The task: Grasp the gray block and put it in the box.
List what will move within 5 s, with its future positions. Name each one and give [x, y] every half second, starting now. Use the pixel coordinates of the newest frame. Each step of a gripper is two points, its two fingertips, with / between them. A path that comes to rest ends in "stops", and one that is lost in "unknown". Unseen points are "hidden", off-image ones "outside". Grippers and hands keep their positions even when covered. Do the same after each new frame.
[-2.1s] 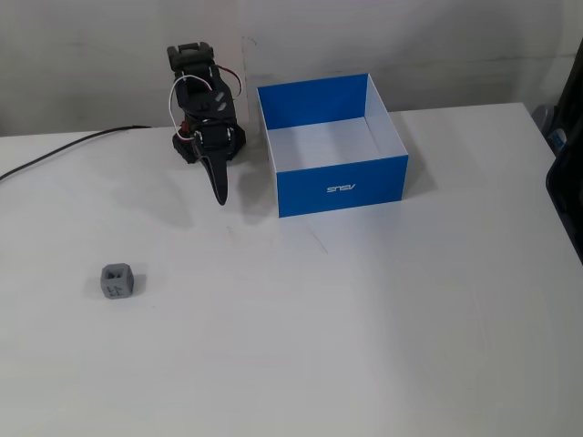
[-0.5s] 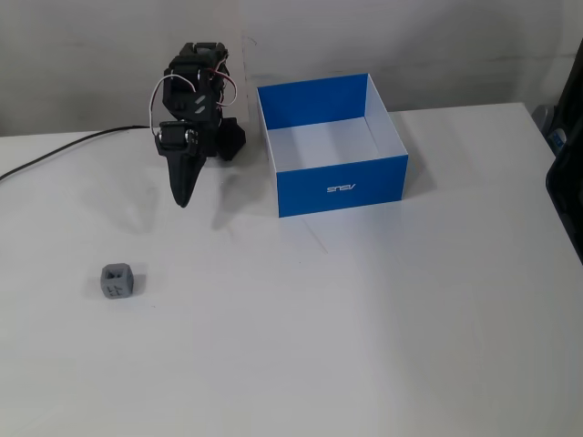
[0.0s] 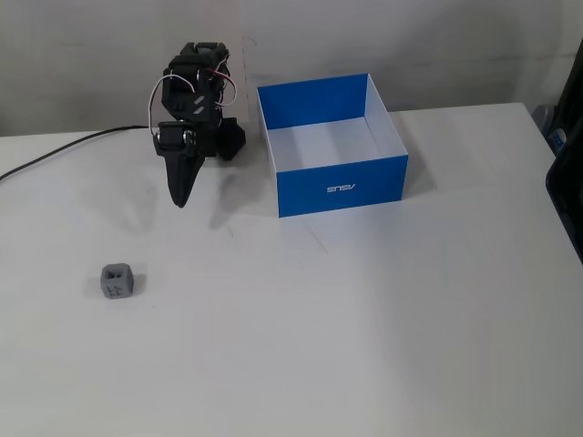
black robot gripper: [179, 206]/[181, 207] [164, 198]/[168, 201] [136, 183]/[144, 192] [114, 182]/[127, 192] [123, 197]/[137, 201] [111, 197]/[130, 199] [90, 204]/[115, 204] [73, 208]/[106, 206] [60, 205]/[94, 200] [53, 227]/[89, 217] [53, 244]/[91, 231]

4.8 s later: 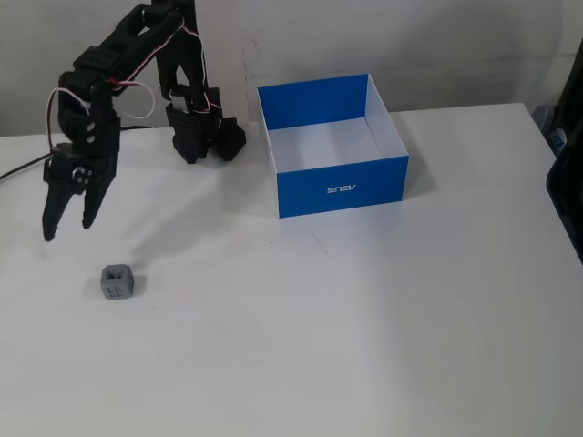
gray block: [118, 281] [118, 281] [118, 281] [118, 281] [118, 281] [118, 281] [120, 279] [124, 275] [119, 270] [117, 251] [124, 231]
black robot gripper: [48, 239]/[87, 228] [66, 253]/[101, 237] [101, 268]/[130, 245] [108, 276]/[135, 245] [97, 279]/[125, 249] [96, 285]/[123, 254] [99, 287]/[122, 258] [104, 282]/[121, 258] [99, 277]/[117, 254] [97, 255]/[116, 235] [105, 233]/[122, 217]

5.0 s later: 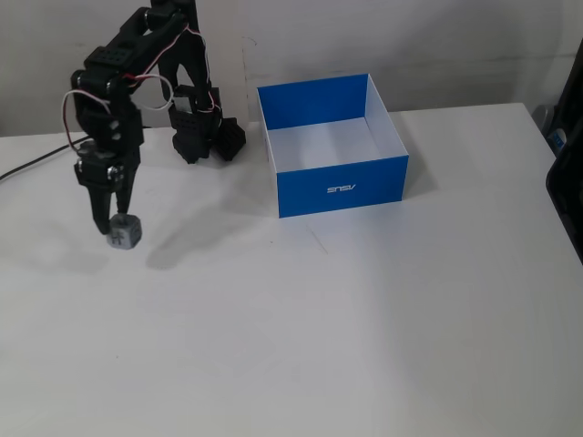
gray block: [124, 231] [165, 216] [205, 200] [252, 175] [292, 145] [322, 126] [313, 125] [305, 124] [289, 169] stops
black robot gripper: [105, 233]/[122, 217] [147, 217]/[161, 202] [190, 200]/[200, 188] [240, 176]/[242, 166] [286, 146]/[277, 138] [325, 127]/[303, 121] [322, 127]/[297, 122] [318, 126]/[291, 122] [340, 133]/[288, 129] [319, 140]/[287, 135] [292, 131]/[286, 131]

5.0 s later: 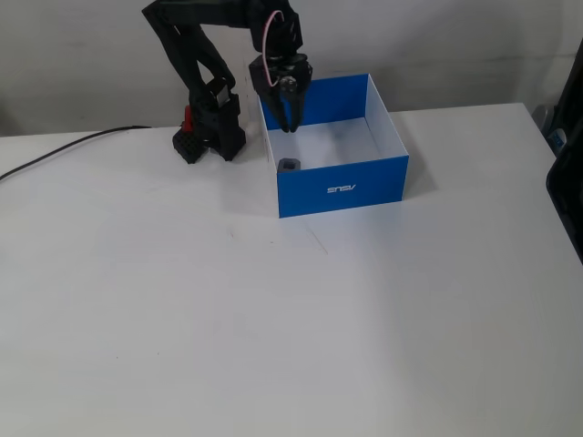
black robot gripper: [292, 131]/[286, 131] [258, 146]/[254, 145] [224, 161]/[223, 160] [196, 175]/[197, 173] [192, 185]/[193, 184] [188, 195]/[189, 195] [189, 201]/[191, 201] [198, 206]/[199, 206] [202, 208]/[203, 208] stops

